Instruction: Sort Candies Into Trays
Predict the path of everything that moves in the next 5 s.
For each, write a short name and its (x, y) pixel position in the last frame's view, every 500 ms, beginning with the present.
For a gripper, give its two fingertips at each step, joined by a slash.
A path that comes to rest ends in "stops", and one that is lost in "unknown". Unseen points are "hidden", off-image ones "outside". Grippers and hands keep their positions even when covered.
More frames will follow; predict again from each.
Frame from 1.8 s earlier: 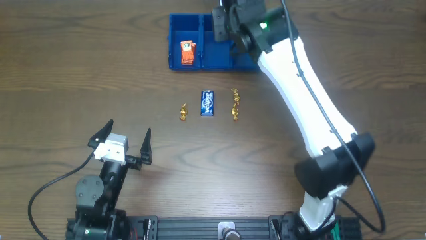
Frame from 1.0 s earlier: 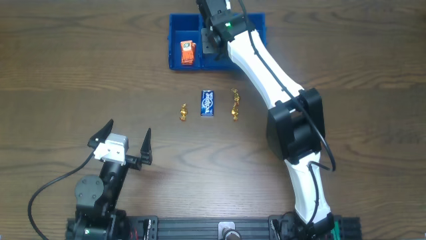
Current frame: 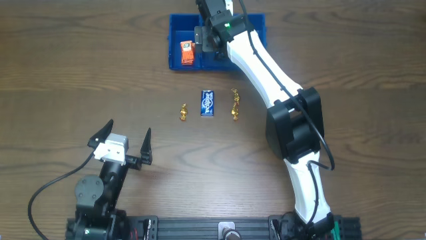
blue gum pack: (208, 103) (208, 103) (208, 103) (208, 103) (208, 104) (208, 101) hidden hidden hidden hidden (216, 55)
robot's right gripper: (205, 40)/(235, 40) (207, 64)/(238, 62) (195, 94)/(225, 91) (196, 108)/(225, 108) (203, 110)/(214, 110) (204, 110)/(214, 110) (193, 45)/(206, 45) (209, 16)/(222, 17) (211, 36)/(222, 35) (212, 40)/(224, 40) (204, 43)/(234, 41)

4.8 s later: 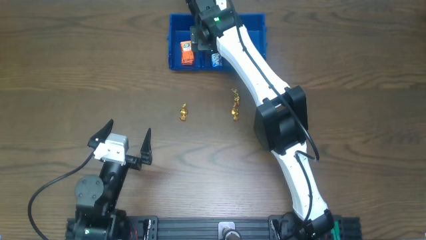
robot's right gripper: (203, 41)/(233, 40) (203, 47)/(233, 45) (171, 95)/(203, 88) (168, 112)/(198, 107) (170, 114)/(197, 111) (172, 113)/(195, 113) (177, 114)/(192, 114) (177, 113)/(191, 113) (180, 113)/(190, 113) (185, 111)/(190, 111) (185, 110)/(189, 110)

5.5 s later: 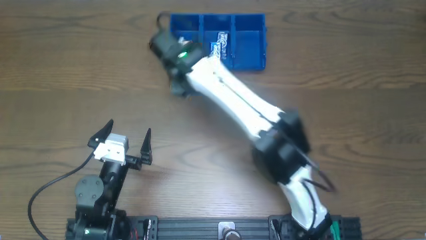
gold wrapped candy: (190, 92) hidden hidden hidden (248, 58) hidden hidden hidden hidden hidden hidden
robot's right gripper: (190, 84)/(195, 84) (253, 28)/(259, 29) (255, 37)/(260, 38) (250, 43)/(255, 44) (242, 40)/(265, 43) (239, 46)/(269, 48) (228, 73)/(259, 74) (222, 111)/(252, 109) (219, 117)/(248, 116) (219, 115)/(245, 115) (227, 113)/(244, 114)

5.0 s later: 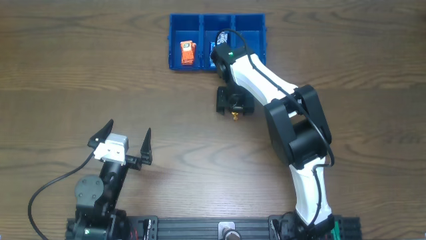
gold wrapped candy: (235, 112) (234, 112) (234, 112) (233, 100) hidden hidden hidden hidden hidden (253, 51) (253, 51)
robot's right gripper: (227, 113)/(244, 114) (231, 113)/(240, 114) (233, 113)/(238, 114) (230, 97)/(235, 98) (234, 42)/(240, 42) (256, 35)/(262, 35) (252, 43)/(259, 43) (238, 49)/(268, 49) (226, 72)/(257, 70) (221, 90)/(250, 86) (226, 98)/(248, 97)

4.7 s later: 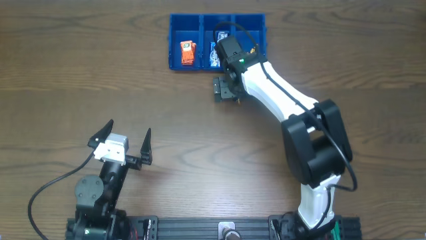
robot's right gripper: (223, 94)/(249, 92) (227, 97)/(248, 96) (230, 97)/(246, 97) (232, 97)/(244, 96) (234, 97)/(241, 96) (235, 96)/(240, 96) (244, 37)/(251, 37) (261, 37)/(267, 38) (255, 47)/(260, 47) (251, 44)/(257, 44) (236, 44)/(266, 44)

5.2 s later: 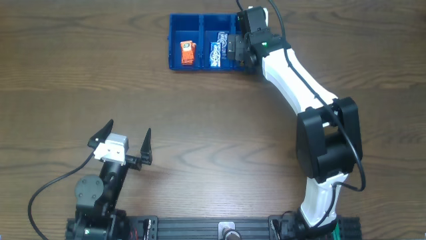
robot's right gripper: (236, 44)/(266, 44) (258, 28)/(295, 29) (310, 49)/(352, 56) (328, 97)/(369, 108) (316, 110)/(356, 116) (303, 119)/(341, 120) (299, 120)/(335, 121) stops

